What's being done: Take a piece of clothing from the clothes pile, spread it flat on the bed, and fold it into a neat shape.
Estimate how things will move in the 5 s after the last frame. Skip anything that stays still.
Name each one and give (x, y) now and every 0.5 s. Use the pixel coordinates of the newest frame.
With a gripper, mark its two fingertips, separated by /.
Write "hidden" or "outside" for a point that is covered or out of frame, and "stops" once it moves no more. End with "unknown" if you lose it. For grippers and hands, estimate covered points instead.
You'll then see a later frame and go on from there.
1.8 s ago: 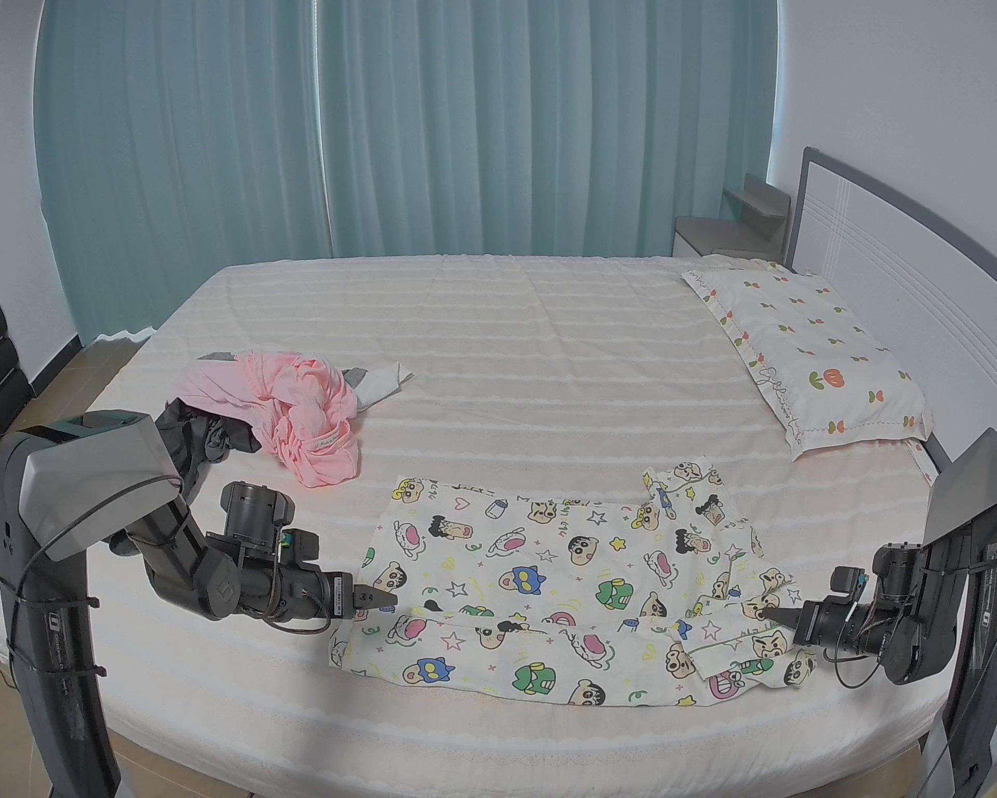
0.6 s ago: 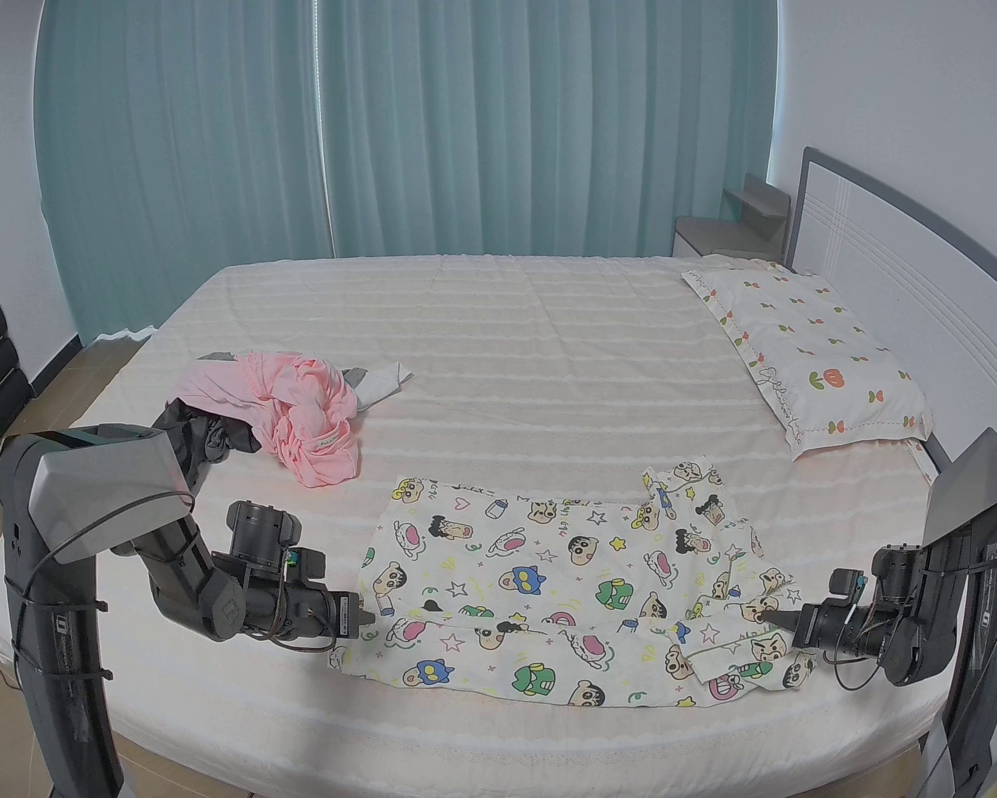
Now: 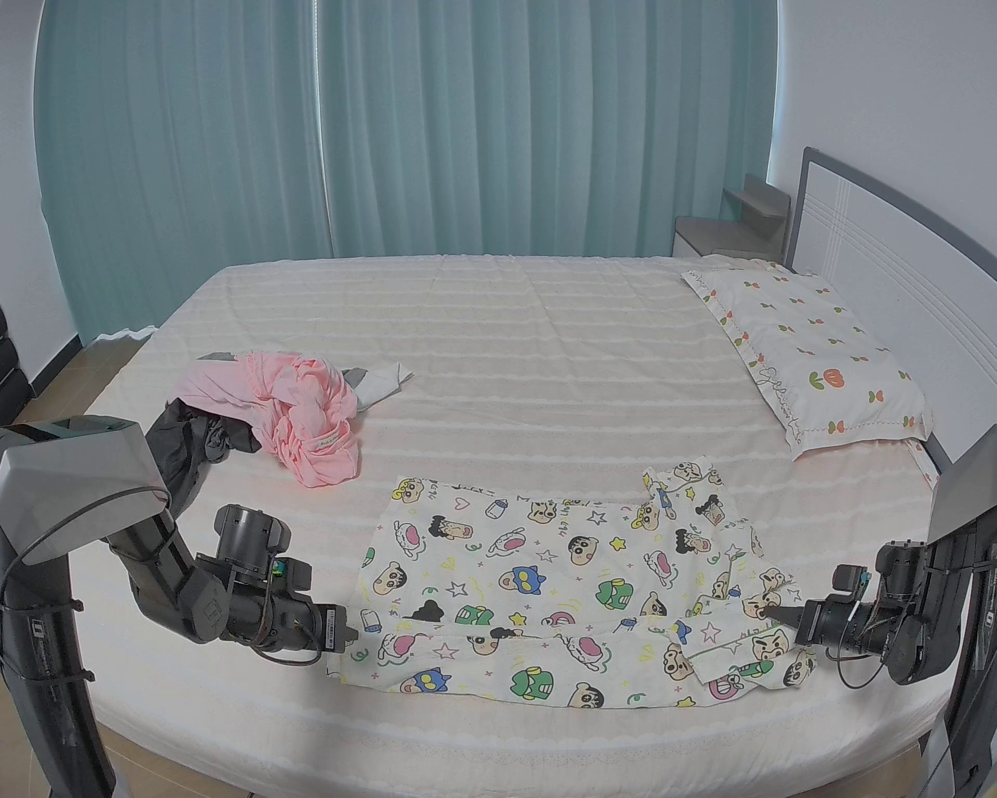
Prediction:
robot's left gripper: (353, 636)/(356, 636) (342, 625)/(345, 626) (352, 614)/(354, 615) (361, 608)/(364, 609) (333, 607)/(397, 602) (330, 556)/(389, 525) (333, 555)/(393, 526) (354, 513)/(413, 491) (378, 513)/(437, 501) (382, 519)/(432, 510) (398, 503)/(400, 502)
robot's right gripper: (767, 608)/(768, 608) (766, 602)/(767, 602) (759, 593)/(761, 593) (756, 589)/(758, 589) (737, 594)/(774, 594) (776, 553)/(806, 568) (775, 553)/(806, 568) (764, 568)/(797, 579) (759, 580)/(794, 589) (756, 585)/(791, 593) (759, 567)/(795, 576)

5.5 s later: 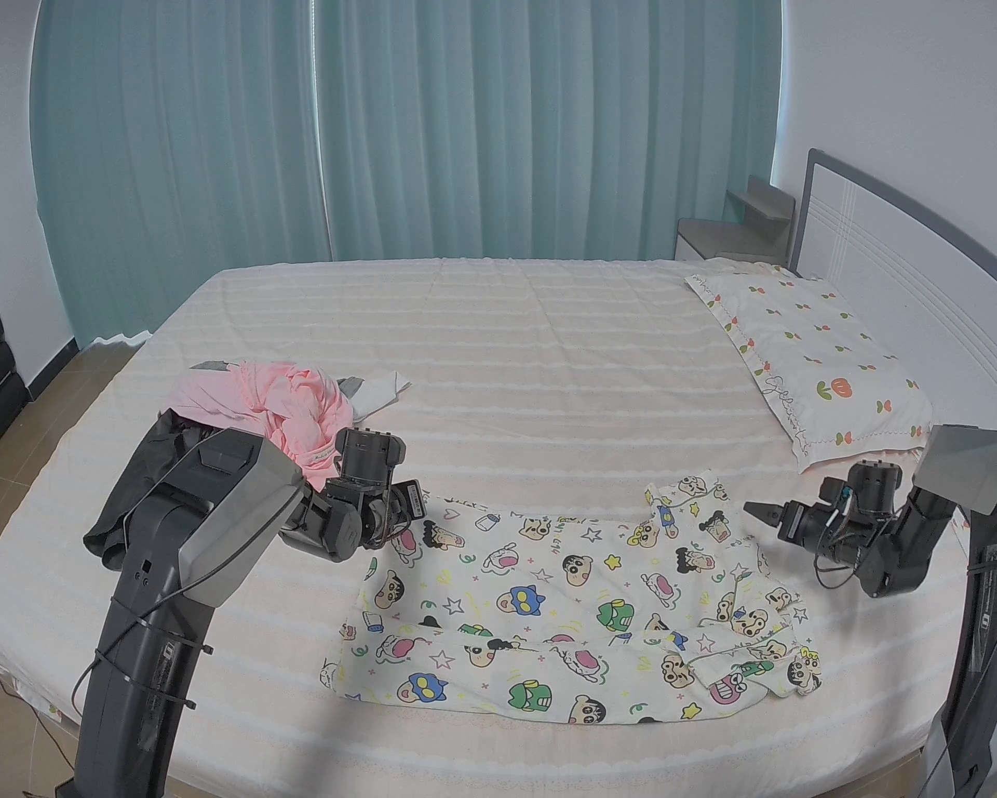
white cartoon-print shirt: (573, 611) (570, 611) (570, 611) (569, 610) (566, 604) (565, 605) (565, 608) (566, 618) (568, 630) (570, 642) (570, 644)
robot's left gripper: (392, 500)/(395, 499) (381, 502)/(384, 501) (381, 501)/(384, 500) (378, 491)/(381, 491) (373, 478)/(376, 477) (368, 486)/(371, 485) (366, 494)/(369, 493) (360, 507)/(363, 506) (357, 542)/(360, 541) (354, 579)/(357, 578) (349, 611)/(352, 610)
robot's right gripper: (744, 502)/(782, 516) (698, 497)/(740, 511) (708, 510)/(712, 511) (715, 490)/(717, 491) (727, 479)/(728, 479) (727, 491)/(729, 491) (732, 498)/(733, 499) (741, 528)/(742, 528) (751, 553)/(752, 553) (755, 580)/(756, 580) (755, 596)/(757, 596)

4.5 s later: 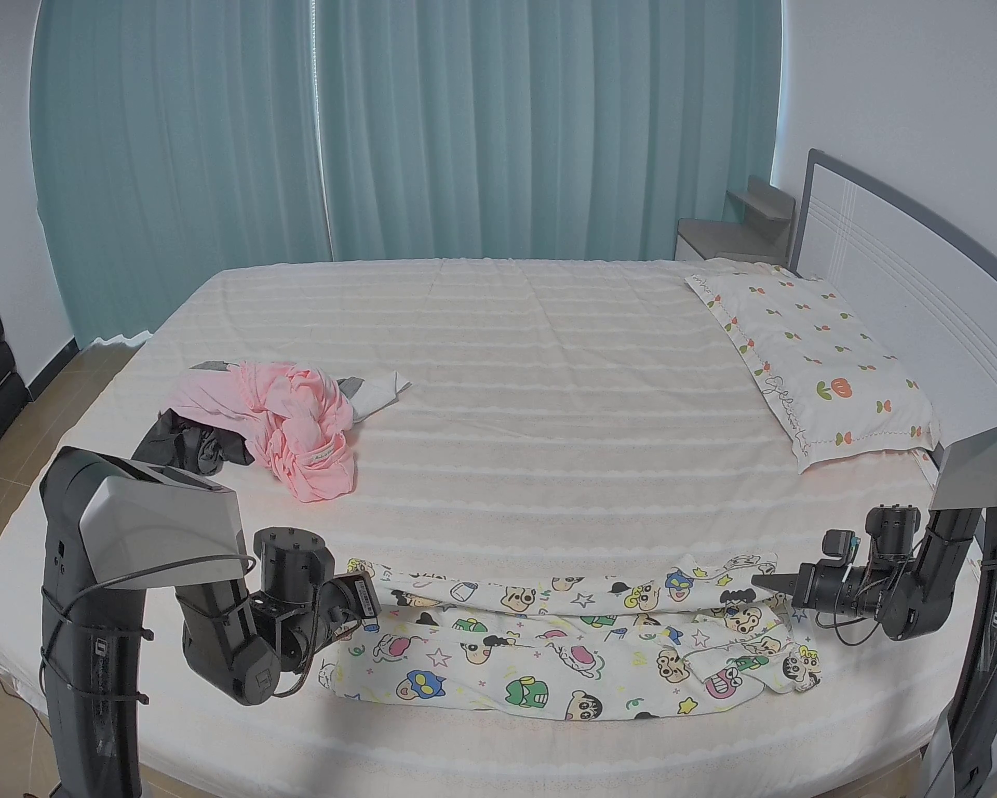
robot's left gripper: (354, 579)/(357, 578) (349, 611)/(352, 610) (323, 615)/(380, 608) (295, 585)/(346, 547) (290, 614)/(313, 548) (296, 618)/(318, 553) (299, 628)/(324, 565) (303, 633)/(329, 571) stops
robot's right gripper: (755, 580)/(756, 580) (755, 596)/(757, 596) (750, 600)/(770, 605) (782, 570)/(810, 581) (756, 567)/(790, 583) (744, 573)/(765, 582) (754, 572)/(755, 573) (745, 559)/(746, 560) (748, 557)/(780, 569) (744, 582)/(781, 594) (736, 592)/(755, 597)

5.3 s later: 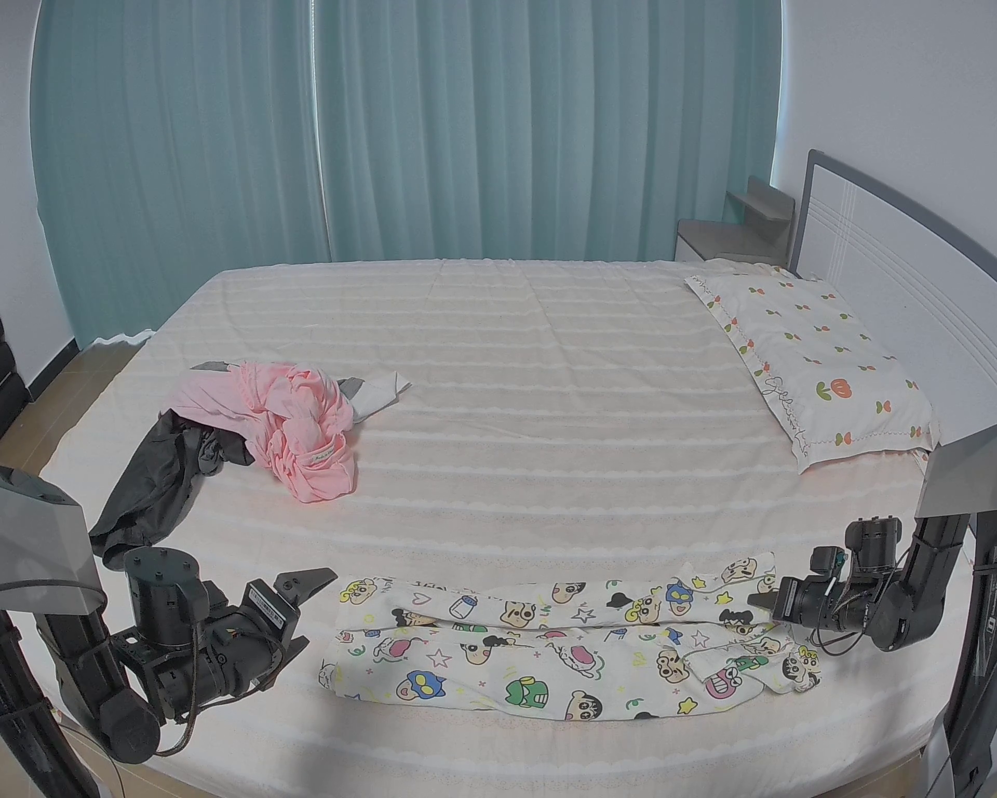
white cartoon-print shirt: (573, 644) (577, 645) (578, 645) (578, 645) (578, 645) (578, 645) (576, 644) (568, 640) (555, 634) (562, 638) (570, 644)
robot's left gripper: (305, 638)/(332, 576) (305, 641)/(333, 580) (297, 616)/(335, 561) (327, 604)/(384, 573) (339, 595)/(397, 583) (351, 597)/(407, 586) (369, 592)/(372, 591) (367, 541)/(369, 540) (377, 498)/(379, 497) (360, 526)/(363, 526) (343, 600)/(346, 600)
robot's right gripper: (752, 598)/(754, 598) (773, 609)/(774, 610) (759, 596)/(798, 604) (757, 599)/(798, 604) (747, 619)/(788, 619) stops

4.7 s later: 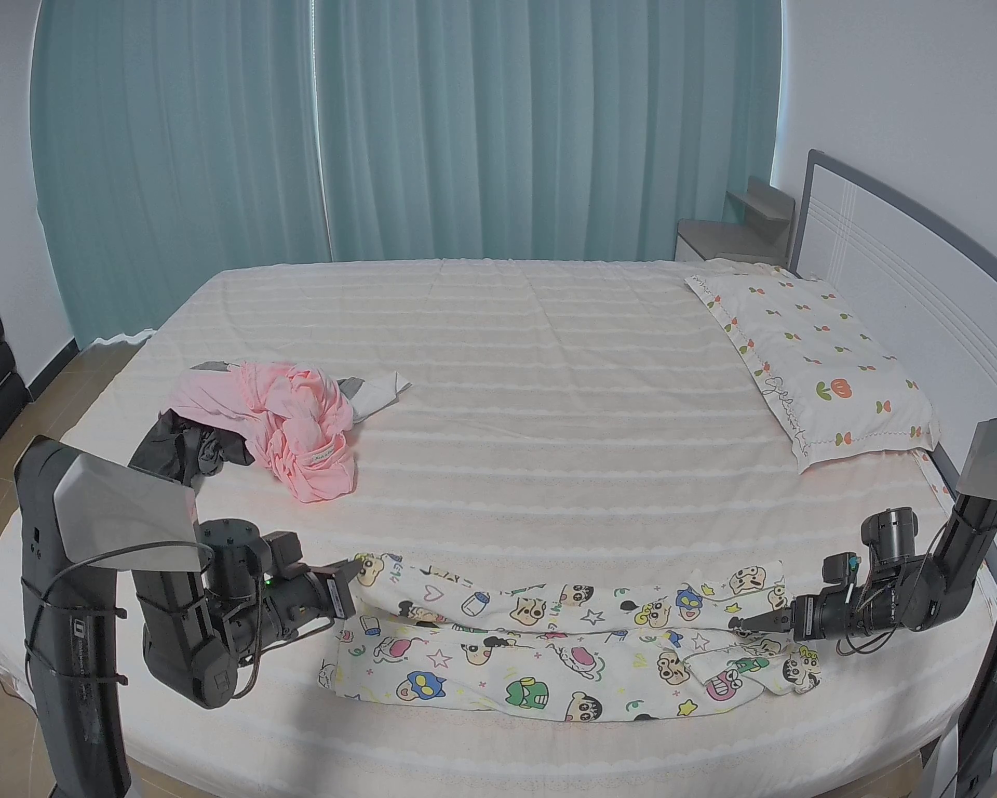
white cartoon-print shirt: (569, 642) (572, 645) (572, 645) (572, 645) (572, 645) (570, 645) (555, 643) (517, 637) (449, 629) (382, 621) (378, 615)
robot's left gripper: (354, 570)/(357, 570) (338, 611)/(350, 613) (310, 614)/(369, 607) (333, 605)/(394, 598) (341, 623)/(404, 628) (366, 632)/(371, 633) (353, 616)/(357, 616) (301, 588)/(304, 588) (207, 560)/(210, 559) (128, 521)/(131, 521) (202, 508)/(205, 507)
robot's right gripper: (745, 623)/(787, 623) (745, 624)/(787, 624) (756, 655)/(798, 654) (756, 678)/(796, 674) (757, 679)/(797, 675) (758, 678)/(798, 675) stops

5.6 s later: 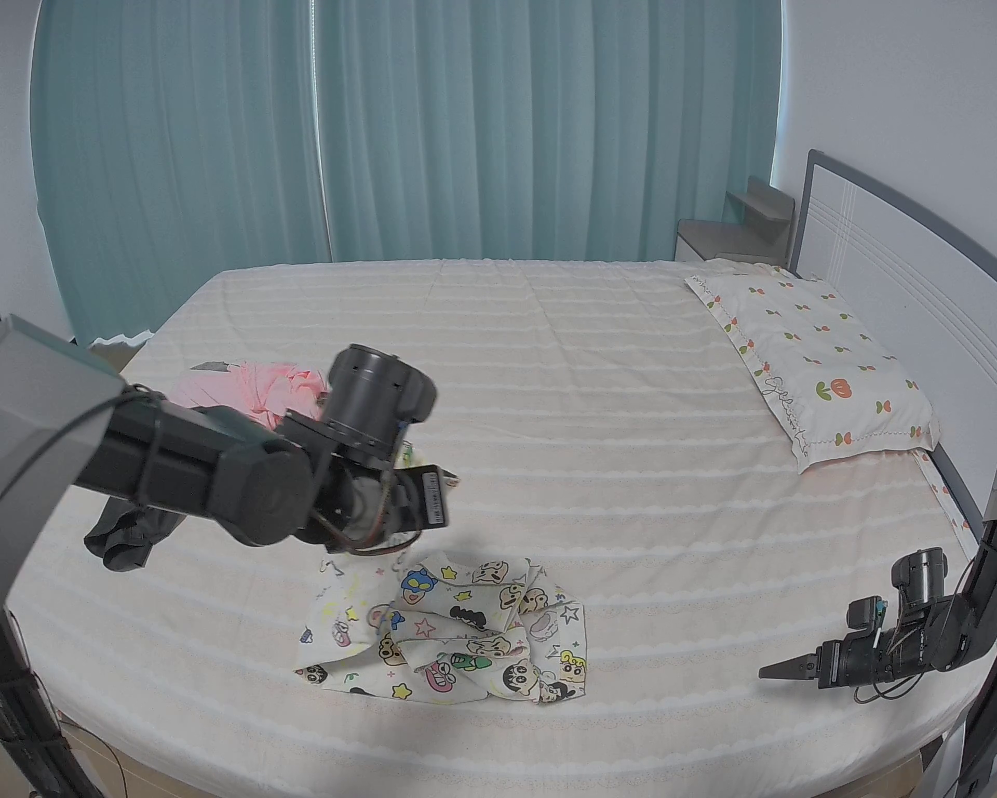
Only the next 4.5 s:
white cartoon-print shirt: (424, 611) (435, 619) (446, 628) (451, 629) (452, 613) (449, 600) (506, 602) (567, 600) (570, 606) (572, 609)
robot's left gripper: (416, 508)/(421, 507) (473, 537)/(478, 536) (439, 537)/(528, 523) (387, 579)/(478, 548) (358, 606)/(434, 551) (344, 603)/(410, 544) (337, 599)/(400, 538) (335, 596)/(394, 533) (340, 603)/(396, 538) (341, 609)/(398, 546)
robot's right gripper: (762, 671)/(799, 672) (760, 667)/(798, 667) (759, 672)/(797, 672) (756, 678)/(793, 678) (751, 689)/(790, 686) (751, 685)/(790, 682) (757, 642)/(795, 639) (696, 555)/(739, 561) (647, 573)/(691, 576) (632, 580)/(670, 580)

